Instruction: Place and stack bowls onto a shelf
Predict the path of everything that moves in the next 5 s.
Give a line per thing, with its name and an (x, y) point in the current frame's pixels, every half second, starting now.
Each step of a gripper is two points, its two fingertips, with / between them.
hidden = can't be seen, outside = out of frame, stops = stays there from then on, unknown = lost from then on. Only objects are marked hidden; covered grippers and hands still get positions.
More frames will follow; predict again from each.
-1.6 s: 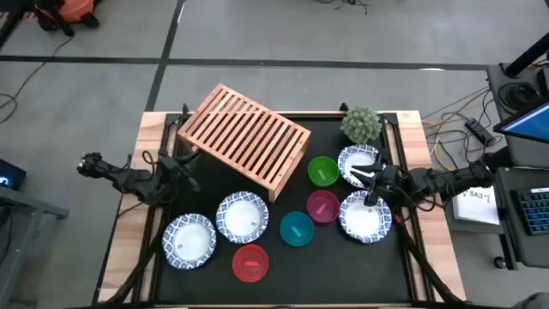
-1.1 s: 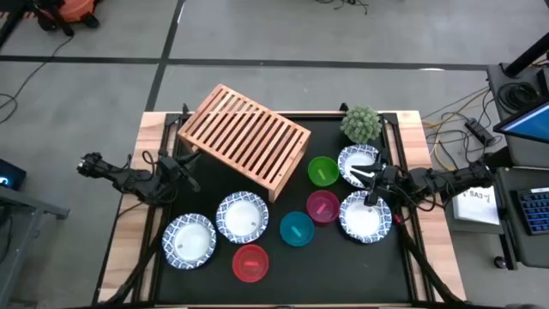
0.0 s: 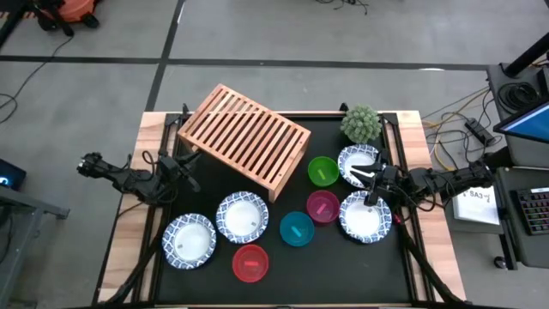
left gripper: (198, 150)/(202, 154) (198, 150)/(202, 154) (198, 150)/(202, 154) (198, 150)/(202, 154) (198, 150)/(202, 154) (198, 150)/(201, 154) (198, 150)/(201, 154) (198, 150)/(200, 154) (200, 156)/(201, 160) (211, 184)/(206, 192) (221, 207)/(210, 218)
right gripper: (351, 167)/(350, 172) (351, 167)/(350, 172) (351, 167)/(350, 172) (351, 167)/(350, 172) (351, 166)/(350, 171) (352, 164)/(352, 169) (356, 161)/(355, 166) (361, 157)/(359, 162) stops

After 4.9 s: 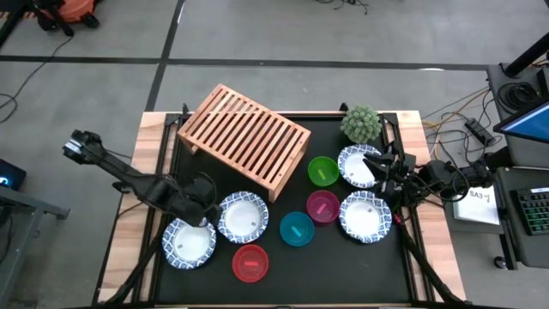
blue patterned paper bowl: (242, 217) (242, 217) (242, 217) (241, 216) (241, 216) (238, 213) (239, 177) (225, 124) (222, 114) stops
left gripper: (220, 206)/(209, 217) (225, 210)/(213, 220) (231, 214)/(217, 224) (228, 221)/(223, 225) (227, 220)/(223, 223) (221, 212)/(218, 216) (219, 178)/(216, 182) (211, 132)/(207, 135) (208, 120)/(205, 123) (210, 117)/(206, 119) (212, 117)/(208, 119)

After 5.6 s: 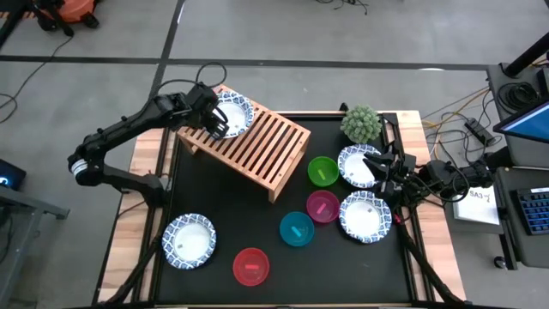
left gripper: (216, 128)/(213, 130) (217, 128)/(208, 136) (223, 156)/(220, 165) (233, 196)/(233, 207) (237, 212)/(238, 223) (235, 204)/(235, 215) (231, 195)/(232, 205) stops
right gripper: (364, 154)/(362, 160) (364, 154)/(362, 160) (364, 154)/(362, 160) (363, 157)/(362, 161) (343, 163)/(341, 168) (328, 168)/(326, 176) (325, 171)/(324, 180) (319, 173)/(320, 185) (321, 175)/(323, 186) (324, 178)/(325, 187) (324, 179)/(325, 184)

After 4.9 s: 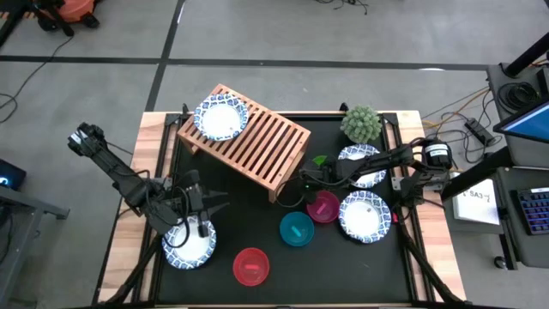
green plastic bowl: (323, 170) (321, 168) (321, 168) (320, 168) (319, 168) (315, 165) (303, 163) (275, 138) stops
right gripper: (324, 179)/(326, 185) (322, 176)/(323, 183) (322, 175)/(324, 184) (324, 177)/(326, 184) (324, 178)/(325, 182) (319, 176)/(321, 179) (309, 171)/(311, 175) (283, 147)/(285, 150) (281, 146)/(283, 149) (283, 144)/(285, 147) (285, 140)/(287, 144)

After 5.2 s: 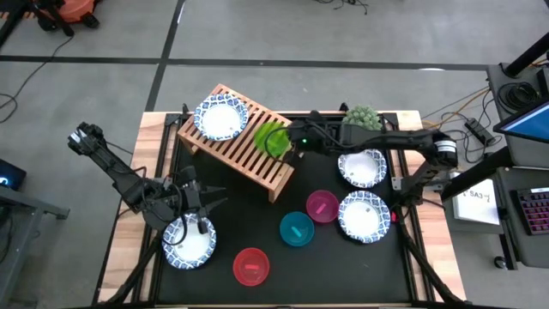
blue patterned paper bowl: (189, 241) (189, 241) (189, 241) (189, 241) (192, 236) (207, 210) (221, 183) (232, 157) (223, 128) (214, 100) (218, 106)
left gripper: (226, 188)/(228, 199) (229, 197)/(230, 207) (223, 220)/(224, 231) (206, 241)/(209, 254) (200, 244)/(207, 258) (207, 224)/(212, 234) (214, 203)/(218, 210) (219, 181)/(222, 185) (219, 149)/(221, 153) (218, 118)/(220, 121) (221, 123)/(223, 127)
right gripper: (285, 139)/(287, 142) (291, 151)/(296, 159) (307, 174)/(308, 182) (311, 180)/(312, 187) stops

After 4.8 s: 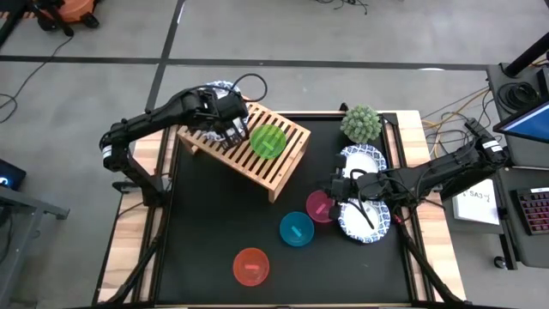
magenta plastic bowl: (323, 206) (323, 206) (323, 206) (323, 206) (323, 206) (323, 206) (323, 206) (323, 206) (323, 204) (323, 201) (301, 170)
left gripper: (220, 122)/(223, 125) (221, 125)/(224, 129) (224, 126)/(229, 139) (225, 162)/(229, 175) (225, 198)/(228, 211) (226, 219)/(229, 232) (228, 218)/(232, 231) (229, 215)/(232, 228) (232, 206)/(235, 219) (235, 198)/(238, 211) (233, 190)/(239, 201)
right gripper: (311, 181)/(312, 188) (311, 181)/(312, 188) (311, 181)/(312, 188) (312, 185)/(314, 192) (313, 190)/(315, 197) (317, 193)/(321, 201) (325, 197)/(335, 204) (330, 201)/(336, 205) (331, 199)/(336, 203) (333, 197)/(335, 200) (314, 164)/(317, 167)

